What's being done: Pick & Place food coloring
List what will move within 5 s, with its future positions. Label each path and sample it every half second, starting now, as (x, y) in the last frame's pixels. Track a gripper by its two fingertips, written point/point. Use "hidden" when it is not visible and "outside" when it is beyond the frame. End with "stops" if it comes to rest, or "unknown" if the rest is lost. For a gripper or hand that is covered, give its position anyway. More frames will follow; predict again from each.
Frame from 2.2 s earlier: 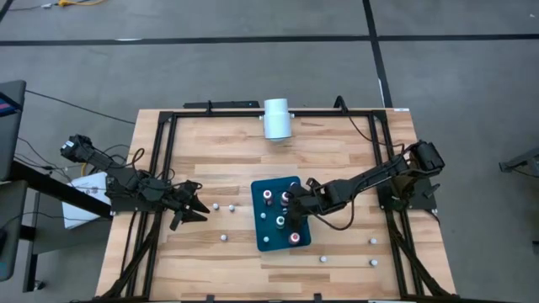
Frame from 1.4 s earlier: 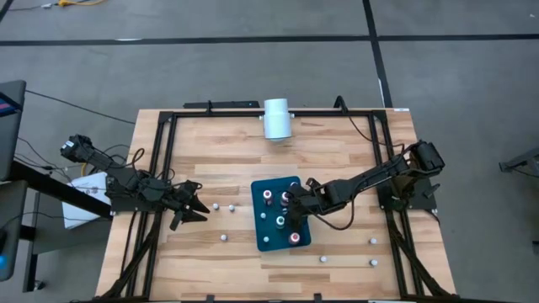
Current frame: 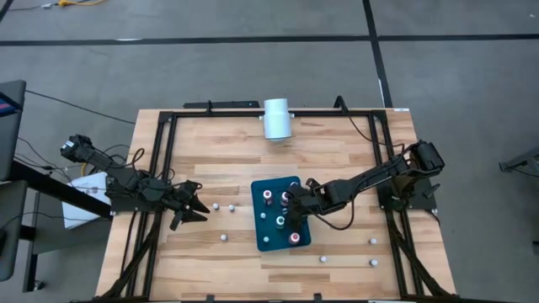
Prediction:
robot's right gripper: (289, 207)/(292, 201) (288, 210)/(295, 198) (291, 208)/(298, 196) (293, 209)/(299, 196) (320, 204)/(329, 191) (352, 207)/(361, 195) (356, 194)/(362, 180) (339, 201)/(342, 187) (327, 211)/(329, 198) (315, 213)/(319, 201) (312, 219)/(316, 207)

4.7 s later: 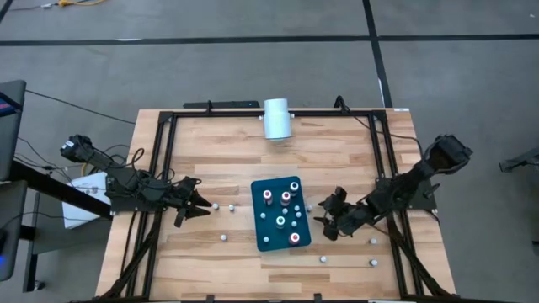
robot's right gripper: (314, 217)/(318, 205) (312, 218)/(316, 206) (311, 216)/(315, 204) (309, 216)/(313, 205) (309, 214)/(313, 202) (308, 213)/(312, 202) (307, 210)/(310, 202) (308, 207)/(309, 205) (306, 204)/(307, 202) (310, 198)/(311, 196) (313, 217)/(313, 214)

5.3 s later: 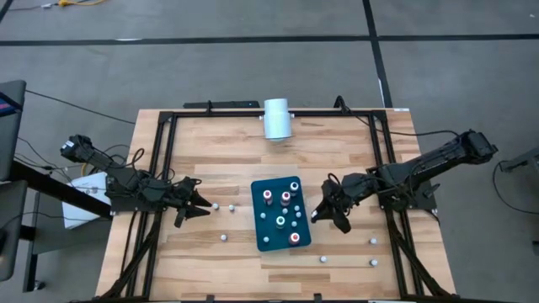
small white-capped food coloring bottle: (314, 215) (300, 216) (293, 216) (292, 214) (290, 216) stops
robot's right gripper: (313, 218)/(313, 215) (298, 220)/(297, 217) (291, 219)/(291, 216) (289, 217)/(289, 214) (291, 218)/(291, 215) (287, 222)/(287, 218) (286, 219)/(287, 216) (286, 219)/(287, 215) (286, 222)/(287, 213) (286, 220)/(288, 210) (293, 217)/(294, 207)

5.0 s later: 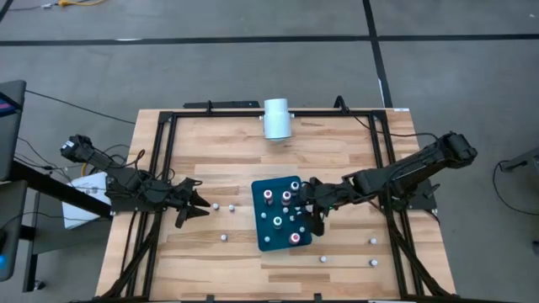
robot's right gripper: (293, 217)/(294, 207) (315, 235)/(314, 223) (336, 257)/(334, 245) (329, 264)/(329, 253) (324, 263)/(325, 252) (322, 262)/(324, 251) (322, 262)/(324, 252) (321, 261)/(322, 251) stops

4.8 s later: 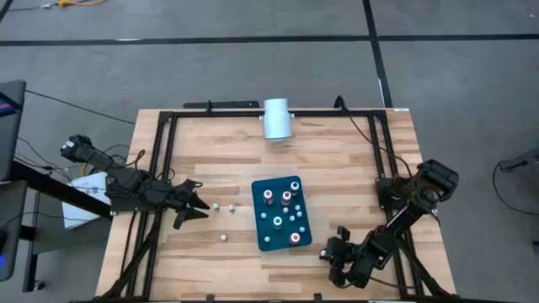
small white-capped food coloring bottle: (323, 253) (325, 248) (326, 233) (312, 209) (301, 190) (298, 176) (298, 178) (295, 193) (294, 198) stops
robot's right gripper: (321, 257)/(322, 254) (321, 254)/(322, 250) (323, 239)/(324, 235) (309, 214)/(310, 211) (296, 195)/(297, 192) (294, 179)/(295, 176) (296, 180)/(296, 176) (292, 201)/(292, 197) (297, 207)/(296, 203) stops

